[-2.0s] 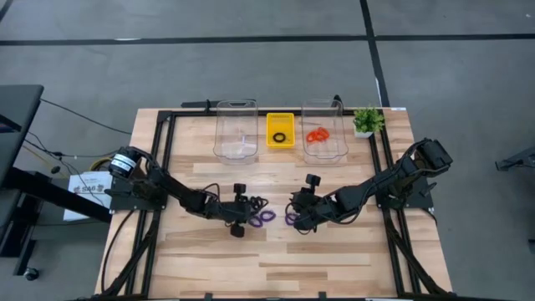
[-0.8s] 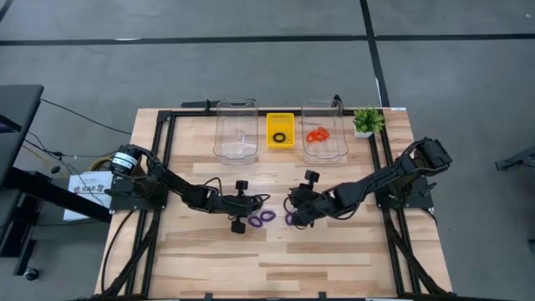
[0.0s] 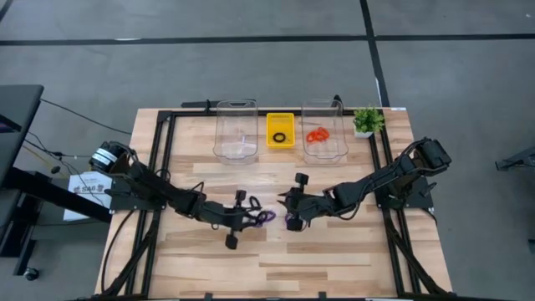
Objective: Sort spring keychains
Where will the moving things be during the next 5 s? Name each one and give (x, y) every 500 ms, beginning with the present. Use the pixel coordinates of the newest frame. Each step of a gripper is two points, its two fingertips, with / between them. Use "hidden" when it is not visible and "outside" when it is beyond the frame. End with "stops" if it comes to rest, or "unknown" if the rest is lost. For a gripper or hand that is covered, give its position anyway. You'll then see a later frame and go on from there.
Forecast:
black spring keychain: (261, 217) (262, 219) (260, 220) (260, 220) (260, 220) (261, 220) (261, 220) (262, 209) (269, 169) (277, 133) (279, 132)
robot's left gripper: (261, 222)/(261, 223) (261, 224)/(261, 226) (261, 225)/(261, 227) (261, 224)/(261, 226) (261, 224)/(261, 226) (261, 224)/(261, 226) (261, 223)/(260, 227) (252, 215)/(250, 223) (241, 207)/(240, 215) stops
robot's right gripper: (278, 200)/(278, 195) (271, 216)/(271, 211) (264, 222)/(263, 217) (265, 228)/(263, 223) (265, 229)/(262, 219) (263, 226)/(261, 217) (263, 222)/(263, 221) (263, 223)/(263, 222) (270, 167)/(270, 167) (276, 126)/(277, 125) (280, 126)/(281, 126)

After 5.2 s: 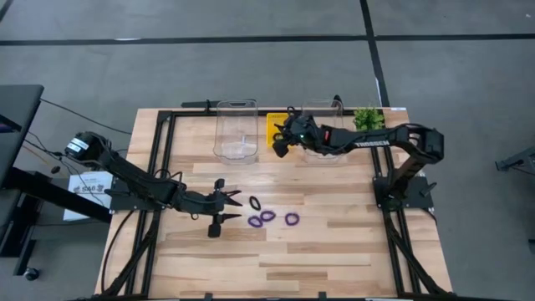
robot's left gripper: (242, 206)/(242, 215) (243, 207)/(242, 215) (243, 207)/(242, 215) (243, 207)/(242, 215) (243, 207)/(242, 215) (243, 207)/(242, 215) (242, 214)/(240, 222) (239, 214)/(238, 222) (230, 221)/(229, 229) (230, 220)/(229, 228) (233, 209)/(234, 217)
robot's right gripper: (279, 129)/(280, 128) (277, 132)/(278, 131) (277, 133)/(281, 129) (264, 146)/(268, 142) (260, 167)/(262, 162) (258, 189)/(259, 183) (253, 201)/(254, 196) (254, 206)/(255, 201) (256, 208)/(258, 203) (256, 203)/(258, 198) (254, 203)/(256, 198)

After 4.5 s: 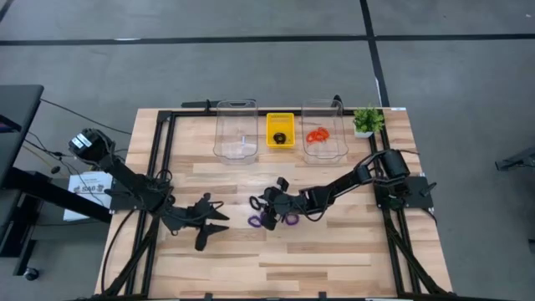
black spring keychain: (255, 203) (254, 203) (254, 202) hidden hidden hidden hidden hidden hidden (285, 122) (284, 123)
robot's left gripper: (230, 220)/(229, 228) (233, 209)/(234, 217) (233, 210)/(235, 217) (234, 210)/(235, 217) (234, 210)/(235, 218) (238, 202)/(239, 210) (244, 196)/(244, 204) (246, 183)/(246, 191) (246, 170)/(247, 177) stops
robot's right gripper: (256, 203)/(258, 198) (254, 203)/(256, 198) (252, 204)/(254, 200) (253, 202)/(253, 201) (249, 206)/(249, 205) (250, 199)/(251, 198) (262, 184)/(262, 184) (282, 163)/(282, 163) (287, 142)/(287, 141) (283, 122)/(284, 121) (280, 118)/(281, 116)

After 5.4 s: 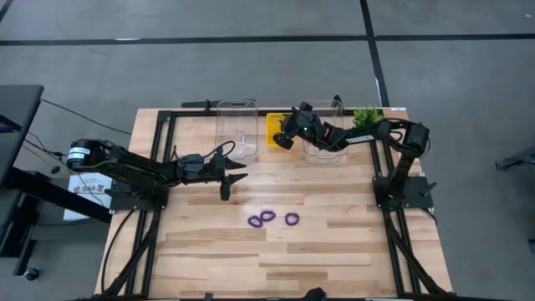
robot's left gripper: (247, 167)/(248, 174) (247, 169)/(248, 176) (248, 180)/(248, 188) (252, 194)/(252, 202) (271, 210)/(271, 217) stops
robot's right gripper: (280, 120)/(282, 115) (281, 125)/(285, 119) (287, 148)/(289, 142) (295, 168)/(297, 162) (300, 207)/(301, 201) (297, 220)/(297, 214) (297, 227)/(297, 220) (296, 224)/(296, 219) (296, 222)/(296, 221) (295, 220)/(295, 217) (294, 219)/(295, 213)

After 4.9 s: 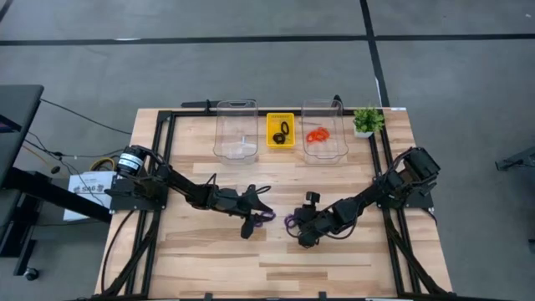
purple spring keychain: (291, 221) (291, 220) (291, 217) (292, 218) (288, 222) (282, 229) stops
robot's left gripper: (273, 212)/(272, 219) (273, 212)/(272, 219) (273, 212)/(272, 219) (273, 212)/(272, 219) (273, 214)/(272, 222) (278, 221)/(276, 229) (278, 221)/(277, 229) (286, 222)/(285, 230) (286, 219)/(286, 227) (284, 225)/(284, 228) (284, 226)/(284, 227)
robot's right gripper: (294, 219)/(295, 213) (294, 219)/(295, 213) (293, 215)/(294, 210) (293, 215)/(294, 213) (290, 216)/(290, 216) (283, 223)/(283, 223) (282, 224)/(282, 223) (282, 222)/(282, 221) (283, 222)/(283, 221) (283, 222)/(283, 221) (283, 228)/(283, 226)

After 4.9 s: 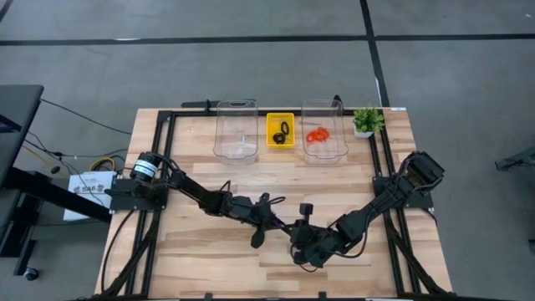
purple spring keychain: (280, 226) (281, 225) (280, 219) (267, 212) (249, 186) hidden hidden hidden (246, 136) stops
robot's left gripper: (284, 226)/(284, 227) (284, 225)/(284, 227) (281, 221)/(281, 223) (269, 211)/(269, 212) (256, 180)/(257, 182) (246, 148)/(247, 150) (237, 118)/(238, 119) (235, 120)/(236, 121) (236, 124)/(239, 126) (252, 132)/(256, 136) (264, 170)/(266, 176)
robot's right gripper: (283, 228)/(283, 226) (283, 230)/(283, 224) (289, 225)/(289, 213) (292, 212)/(292, 203) (288, 193)/(287, 186) (291, 174)/(291, 166) (297, 167)/(297, 159) (290, 171)/(290, 163) (290, 171)/(290, 163) (285, 177)/(285, 168) (282, 196)/(282, 187)

